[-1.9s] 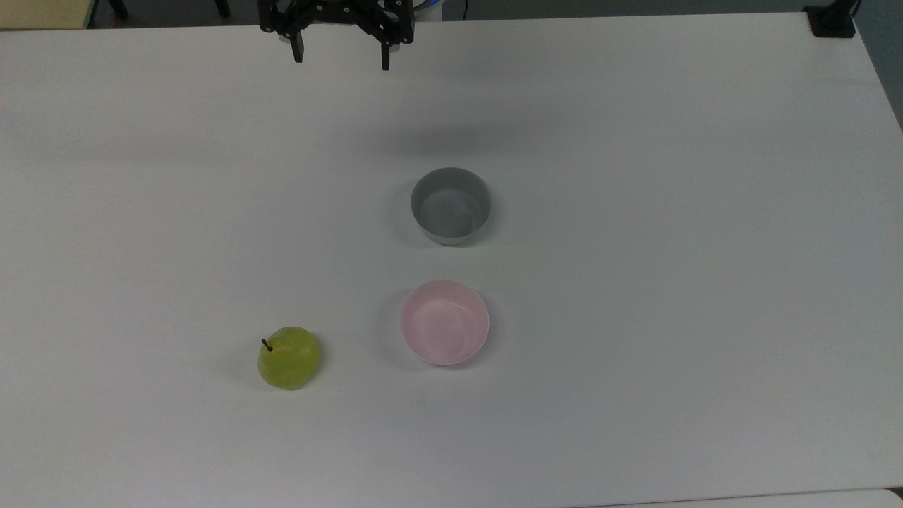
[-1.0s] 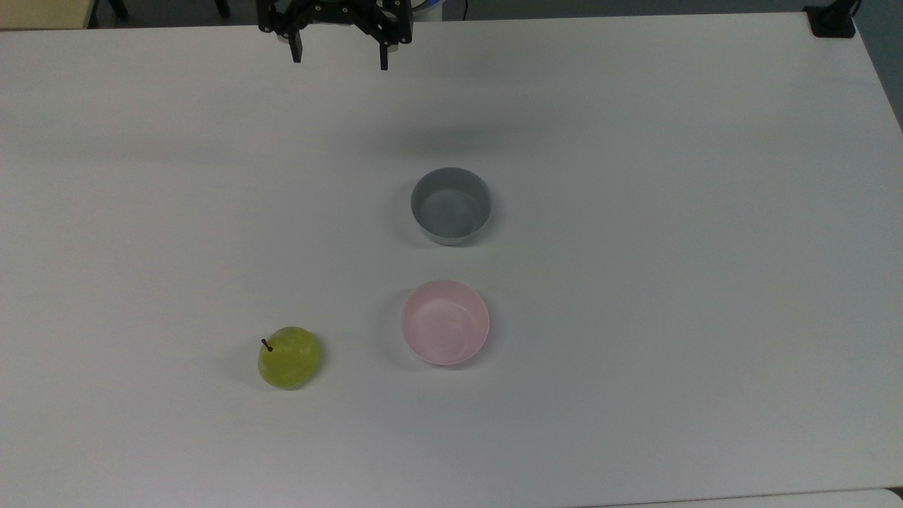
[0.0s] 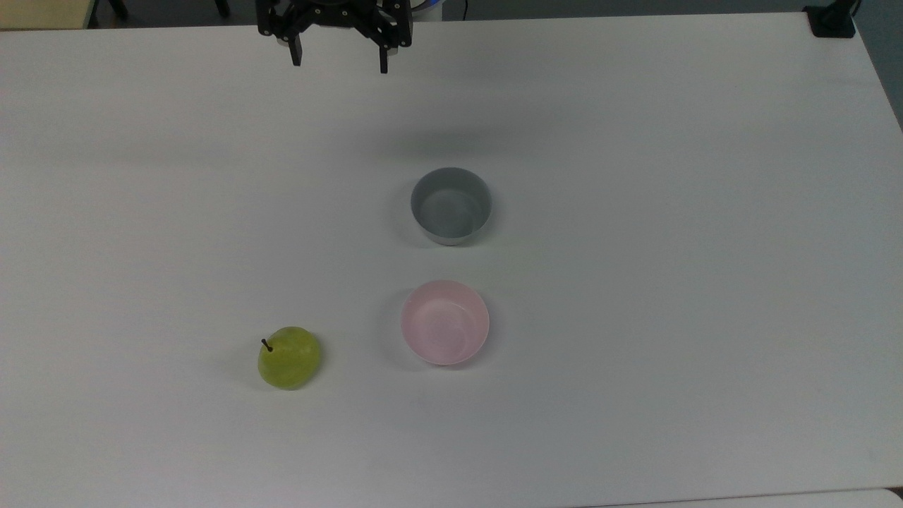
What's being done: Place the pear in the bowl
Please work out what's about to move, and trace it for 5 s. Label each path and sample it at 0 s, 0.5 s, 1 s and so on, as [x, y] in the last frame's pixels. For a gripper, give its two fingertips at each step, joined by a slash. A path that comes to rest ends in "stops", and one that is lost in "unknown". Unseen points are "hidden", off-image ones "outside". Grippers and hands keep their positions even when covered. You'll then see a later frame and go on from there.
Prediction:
green pear: [289, 358] [289, 358] [289, 358] [289, 358] [289, 358] [289, 358] [286, 361] [285, 361] [269, 356] [259, 330] [292, 302]
gripper: [301, 61]/[380, 68] [296, 116]/[375, 122] [266, 204]/[342, 212] [251, 263]/[323, 272] [248, 306]/[318, 314] [248, 345]/[316, 352] [255, 357]/[311, 363] [257, 359]/[308, 364] [242, 355]/[296, 361] [229, 327]/[286, 335] [241, 296]/[299, 302]

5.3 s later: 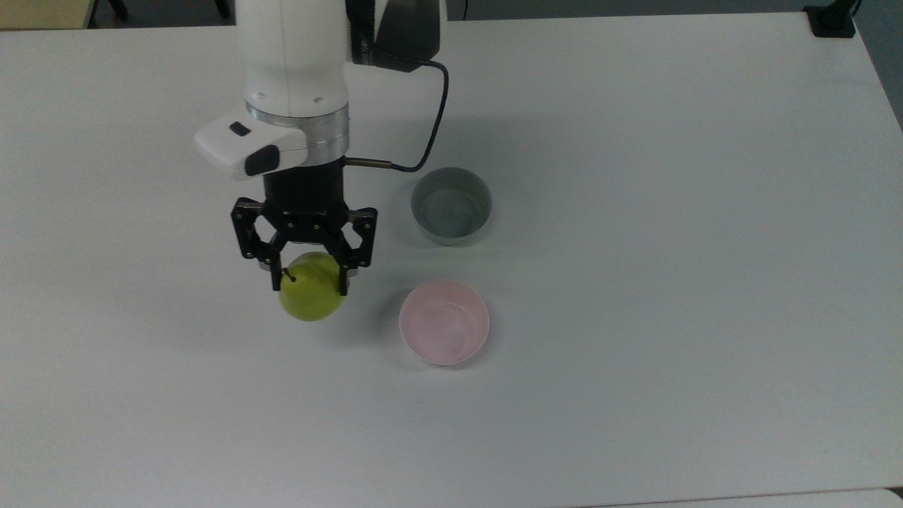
green pear: [312, 288] [421, 277] [440, 286] [443, 299] [443, 309] [443, 315] [441, 315] stops
gripper: [281, 286]/[340, 291] [397, 279]/[454, 278] [413, 290]/[467, 289] [417, 304]/[470, 302] [419, 316]/[470, 313] [419, 320]/[469, 316] [415, 319]/[472, 315] [410, 317]/[477, 313] [399, 300]/[469, 298] [372, 230]/[448, 232] [351, 152]/[428, 159]

